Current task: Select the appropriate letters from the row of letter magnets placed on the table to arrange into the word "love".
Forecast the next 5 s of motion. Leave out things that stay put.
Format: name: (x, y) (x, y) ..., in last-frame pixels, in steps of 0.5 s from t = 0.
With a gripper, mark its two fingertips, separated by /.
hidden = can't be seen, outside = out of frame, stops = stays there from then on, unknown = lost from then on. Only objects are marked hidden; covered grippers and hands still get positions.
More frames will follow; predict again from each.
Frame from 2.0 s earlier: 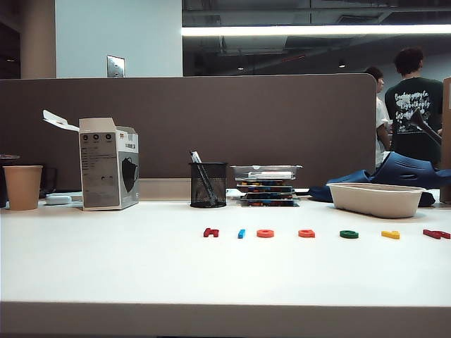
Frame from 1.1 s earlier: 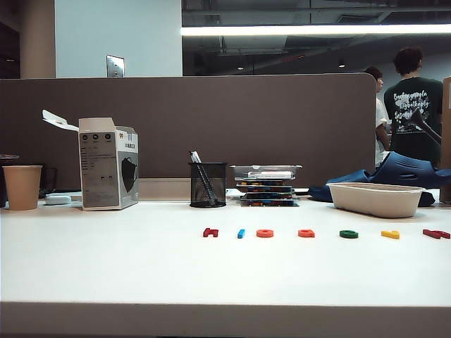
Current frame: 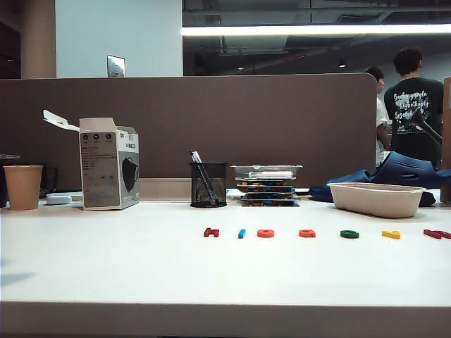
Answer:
blue letter l magnet: (242, 233) (242, 233) (242, 233) (242, 233) (242, 233) (242, 233) (242, 233) (242, 233) (241, 234) (241, 242) (226, 255)
robot's right gripper: outside outside outside (437, 22)/(440, 23) (278, 92)/(295, 95) (220, 176)/(238, 177) (236, 216)/(253, 217) (232, 228)/(247, 229) (239, 233)/(243, 233) (244, 243)/(249, 243) (223, 257)/(229, 257)

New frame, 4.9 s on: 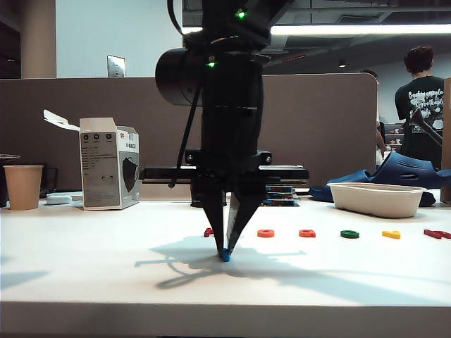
orange letter o magnet: (266, 233) (266, 233) (266, 233) (266, 233) (266, 233) (266, 233) (267, 233) (267, 230) (265, 224) (267, 215) (294, 214)
robot's right gripper: (224, 256)/(230, 256) (220, 257)/(240, 257) (222, 200)/(260, 202) (254, 182)/(286, 185) (253, 227)/(282, 229) (250, 229)/(278, 231) (255, 231)/(276, 232) (255, 231)/(276, 232) (257, 231)/(275, 232) (256, 212)/(274, 213) (291, 211)/(311, 208)

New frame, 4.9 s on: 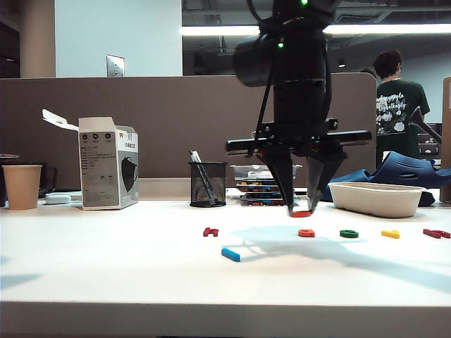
orange letter o magnet: (301, 214) (264, 216) (275, 234) (287, 253) (290, 255) (290, 256) (283, 255) (279, 255) stops
robot's right gripper: (289, 212)/(309, 210) (254, 214)/(274, 210) (264, 251)/(285, 246) (278, 254)/(300, 248) (280, 258)/(302, 253) (271, 259)/(305, 252) (250, 222)/(285, 217) (314, 190)/(342, 184) (371, 192)/(392, 192) (368, 208)/(387, 210) (370, 228)/(388, 230)

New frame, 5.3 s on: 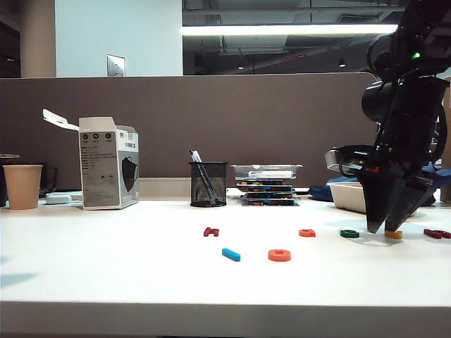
yellow letter v magnet: (393, 234) (393, 234) (400, 235) (404, 235) (406, 231) (395, 205) (372, 184) (353, 216) (350, 253) (342, 254) (341, 257)
robot's right gripper: (371, 231)/(389, 233) (372, 232)/(390, 234) (389, 235)/(398, 235) (390, 235)/(399, 235) (399, 235)/(402, 235) (377, 198)/(380, 198) (384, 177)/(388, 177) (346, 210)/(350, 211) (337, 250)/(342, 250) (328, 250)/(333, 251) (322, 250)/(334, 253)

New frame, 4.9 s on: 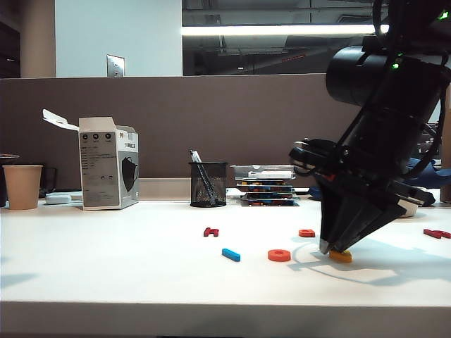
robot's right gripper: (322, 250)/(335, 253) (322, 250)/(334, 253) (315, 243)/(326, 245) (317, 169)/(335, 169) (340, 217)/(363, 215) (335, 217)/(364, 216) (333, 233)/(362, 232) (336, 234)/(363, 233) (336, 234)/(363, 233) (341, 234)/(359, 234) (342, 234)/(357, 234)

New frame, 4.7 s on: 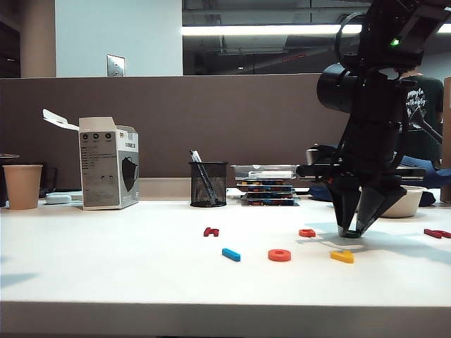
green letter e magnet: (352, 234) (352, 234) (359, 212) (369, 186) (399, 228) (408, 248) (411, 251) (411, 255) stops
robot's right gripper: (342, 234)/(358, 234) (342, 234)/(358, 234) (341, 207)/(357, 207) (354, 187)/(370, 187) (393, 222)/(412, 223) (393, 242)/(412, 243) (402, 252)/(423, 254) (400, 251)/(422, 253) (393, 247)/(423, 250) (403, 128)/(407, 128) outside

